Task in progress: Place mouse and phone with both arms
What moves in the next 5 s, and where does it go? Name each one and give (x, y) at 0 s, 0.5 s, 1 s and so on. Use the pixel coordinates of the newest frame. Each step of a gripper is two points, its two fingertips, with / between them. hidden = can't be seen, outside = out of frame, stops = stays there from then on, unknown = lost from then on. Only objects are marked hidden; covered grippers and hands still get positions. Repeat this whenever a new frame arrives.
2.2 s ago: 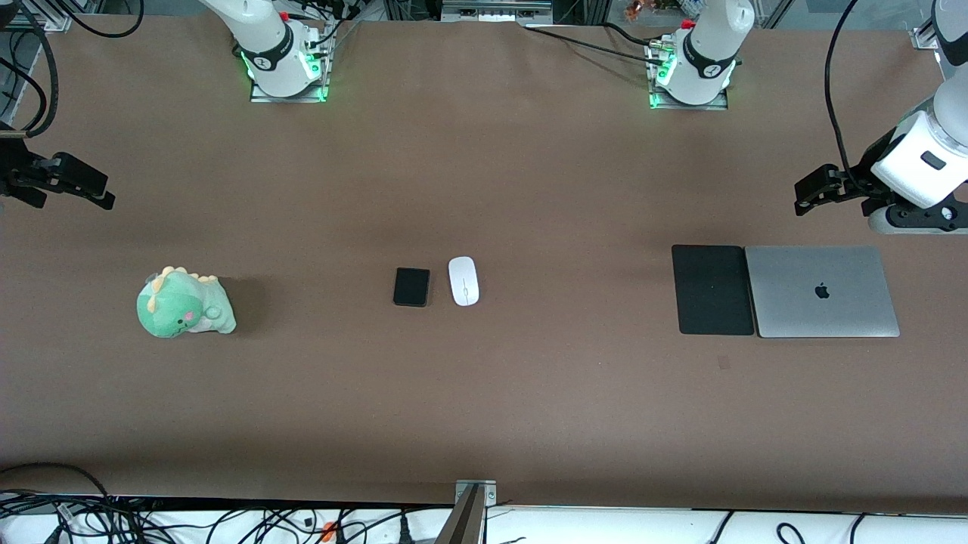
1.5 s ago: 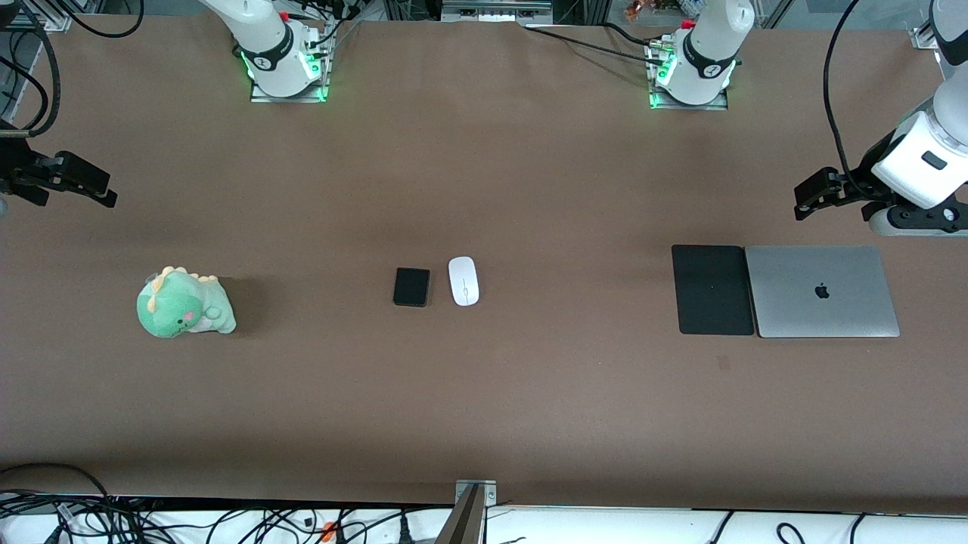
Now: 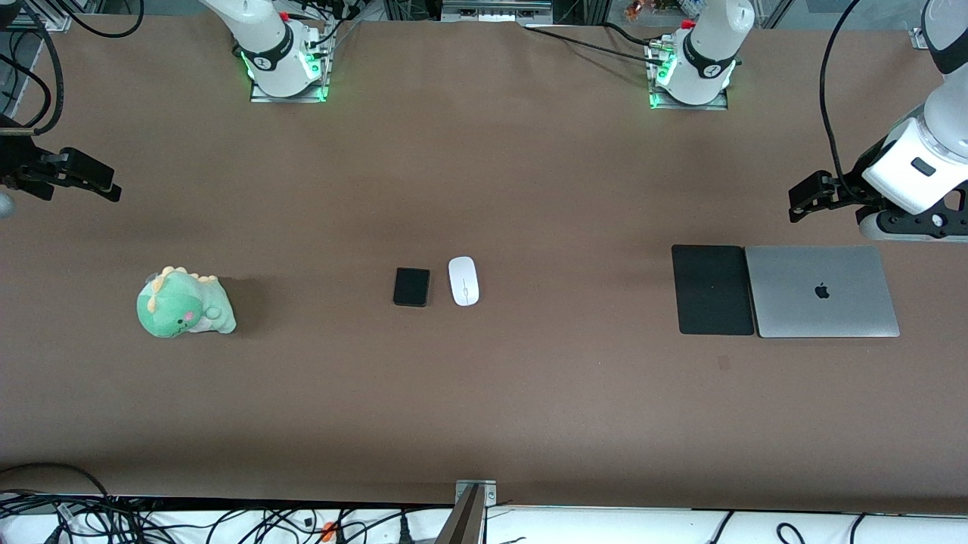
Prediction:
white computer mouse: (464, 281) (464, 281) (464, 281) (464, 281) (464, 281) (464, 281) (464, 281) (464, 281) (468, 287) (499, 297) (571, 298)
robot's left gripper: (793, 216)/(855, 218) (795, 216)/(856, 217) (779, 216)/(839, 216) (625, 227)/(677, 220) (514, 237)/(559, 232) (463, 253)/(504, 245) (437, 256)/(475, 247) (442, 271)/(478, 261) (449, 273)/(474, 267) (473, 299)/(498, 295) (555, 311)/(582, 312)
robot's right gripper: (55, 195)/(116, 196) (55, 194)/(117, 195) (56, 194)/(117, 195) (58, 194)/(119, 195) (60, 192)/(121, 193) (61, 192)/(121, 193) (62, 192)/(122, 193) (62, 192)/(122, 193) (62, 192)/(122, 193) (70, 193)/(131, 192) (100, 195)/(159, 196)

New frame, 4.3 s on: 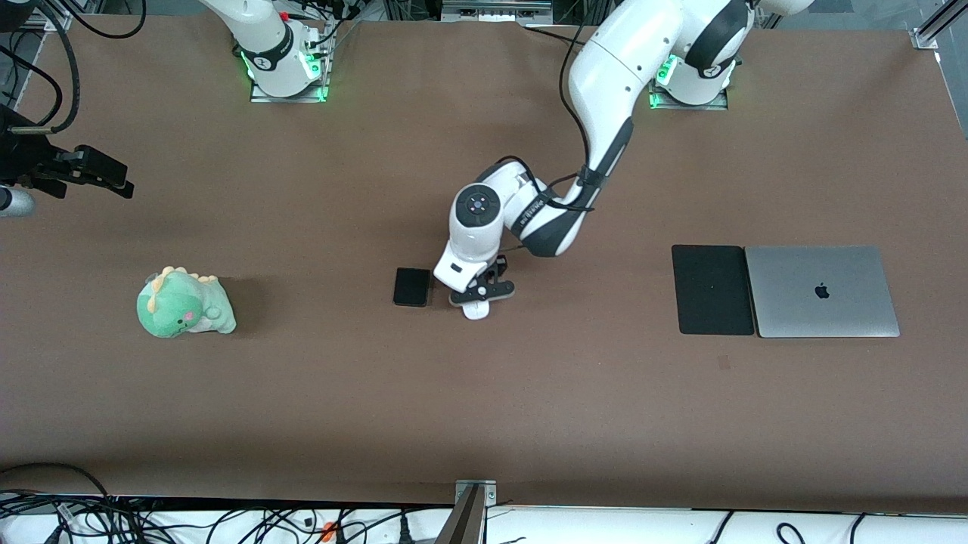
white computer mouse: (475, 296) (547, 297) (619, 299) (690, 294) (718, 290) stops
small black phone: (411, 287) (411, 287) (411, 287) (411, 287) (411, 287) (411, 287) (411, 287) (411, 287) (410, 288) (395, 297) (309, 322)
robot's left gripper: (458, 285)/(483, 280) (526, 315)/(553, 314) (609, 292)/(635, 296) (683, 276)/(709, 280) (707, 273)/(732, 277) (705, 274)/(741, 279) (728, 282)/(771, 287) (775, 254)/(829, 262) (788, 218)/(849, 230) (778, 196)/(840, 203) (790, 188)/(852, 193)
robot's right gripper: (68, 193)/(129, 192) (79, 193)/(139, 193) (169, 213)/(226, 217) (279, 258)/(328, 264) (359, 287)/(403, 292) (386, 297)/(426, 302) (389, 296)/(428, 300) (392, 290)/(430, 293) (396, 290)/(427, 293) (371, 299)/(405, 299) (287, 326)/(321, 327)

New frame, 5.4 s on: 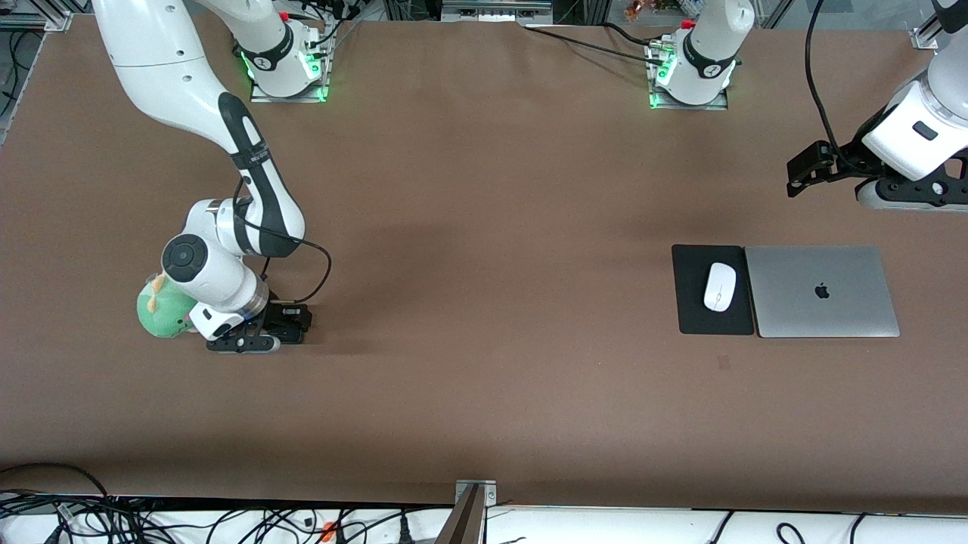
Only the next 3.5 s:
robot's right gripper: (271, 328)/(304, 328) (262, 321)/(294, 319) (252, 324)/(290, 321) (230, 330)/(271, 328) (170, 296)/(214, 295) (109, 232)/(160, 229) (50, 205)/(111, 204) (20, 205)/(87, 204)

